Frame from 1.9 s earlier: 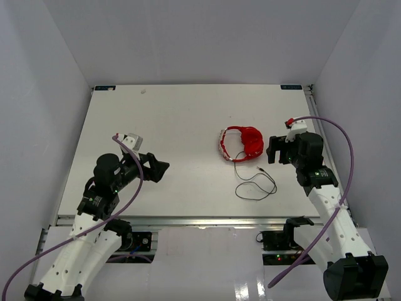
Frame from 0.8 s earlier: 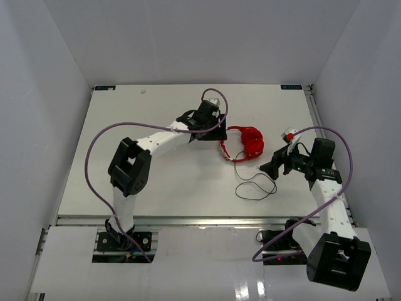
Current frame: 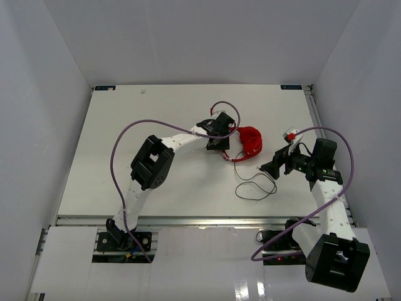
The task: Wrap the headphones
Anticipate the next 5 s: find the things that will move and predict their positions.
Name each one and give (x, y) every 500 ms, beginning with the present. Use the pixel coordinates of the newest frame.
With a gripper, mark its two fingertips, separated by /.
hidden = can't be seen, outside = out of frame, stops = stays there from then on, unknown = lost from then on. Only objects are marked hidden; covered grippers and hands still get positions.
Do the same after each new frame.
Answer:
red headphones: (241, 144) (235, 142) (222, 133) (213, 130) (205, 126) (196, 103) (184, 87) (186, 85) (210, 122) (226, 155) (222, 155)
black headphone cable: (254, 182) (254, 181) (253, 177) (251, 176) (250, 173) (244, 163) (235, 152) (232, 149) (242, 166) (252, 162) (251, 156)
robot's left gripper: (215, 148)/(225, 148) (218, 149)/(218, 149) (200, 135)/(200, 135) (183, 133)/(183, 133) (176, 130)/(176, 130) (174, 114)/(174, 114) (161, 97)/(161, 97) (165, 99)/(165, 99) (189, 128)/(189, 128) (202, 149)/(202, 149) (197, 150)/(197, 150)
robot's right gripper: (261, 165)/(275, 153) (265, 167)/(277, 155) (252, 177)/(259, 158) (240, 153)/(247, 133) (223, 159)/(227, 143) (223, 181)/(223, 162) (227, 184)/(227, 173) (228, 173)/(228, 173) (243, 134)/(243, 133) (256, 123)/(256, 123) (250, 128)/(250, 127)

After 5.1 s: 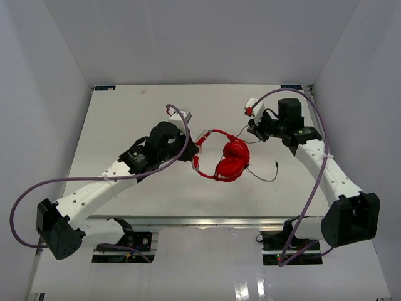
red headphones: (222, 156) (236, 139) (238, 109) (225, 82) (199, 70) (211, 94) (223, 119) (234, 134) (240, 138) (246, 144) (246, 165)
black headphone cable: (251, 156) (249, 152) (242, 130) (236, 108) (223, 109) (228, 121) (233, 133) (238, 140) (244, 142) (249, 146) (252, 161)
robot's left gripper: (198, 149)/(198, 149) (212, 132)/(212, 132) (210, 107)/(210, 107) (195, 80)/(195, 80) (169, 77)/(169, 77) (193, 117)/(193, 117) (212, 144)/(212, 144) (213, 130)/(213, 130) (224, 126)/(224, 126) (231, 148)/(231, 148) (225, 158)/(225, 158)
robot's right gripper: (247, 130)/(248, 129) (228, 141)/(229, 136) (220, 157)/(218, 147) (224, 176)/(221, 167) (226, 179)/(226, 178) (242, 141)/(242, 141) (254, 139)/(254, 139) (240, 151)/(240, 151) (234, 158)/(234, 158) (239, 136)/(239, 135) (258, 126)/(258, 126)

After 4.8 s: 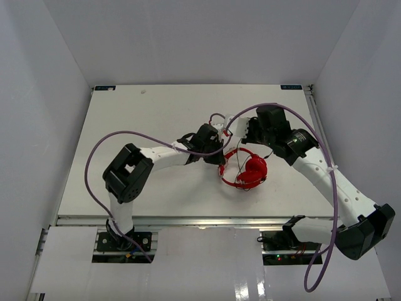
red headphones: (244, 169) (248, 159) (250, 159) (256, 159) (263, 161) (260, 166) (252, 160) (244, 147) (240, 134) (236, 123) (223, 126)
black headphone cable: (249, 164) (258, 154) (260, 151) (260, 149) (262, 155) (259, 158) (256, 154) (248, 147) (243, 138) (240, 128) (231, 133)
robot's left gripper: (225, 162)/(225, 162) (229, 150)/(229, 150) (232, 152)/(232, 152) (241, 151)/(241, 151) (249, 154)/(249, 154) (249, 157)/(249, 157) (235, 156)/(235, 156) (223, 139)/(223, 139) (218, 129)/(218, 129) (212, 121)/(212, 121) (202, 120)/(202, 120)
robot's right gripper: (253, 128)/(253, 127) (269, 121)/(270, 121) (268, 120)/(269, 120) (263, 114)/(263, 114) (249, 120)/(249, 120) (251, 122)/(251, 121) (265, 121)/(265, 120) (249, 132)/(249, 132) (239, 141)/(240, 138) (238, 146)/(238, 144) (238, 146)/(238, 146)

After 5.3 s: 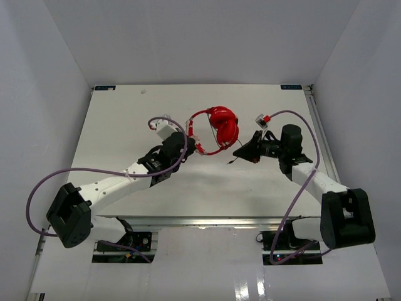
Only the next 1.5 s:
red headphones: (214, 130) (203, 151) (202, 156) (204, 155)
black headphone cable: (226, 138) (214, 155) (212, 160) (212, 161)
robot's left gripper: (192, 140)/(192, 140) (180, 162)/(180, 162) (182, 166)/(182, 166) (178, 160)/(194, 149)
robot's right gripper: (233, 153)/(233, 153) (219, 167)/(219, 167) (219, 173)/(221, 173) (237, 163)/(247, 158)

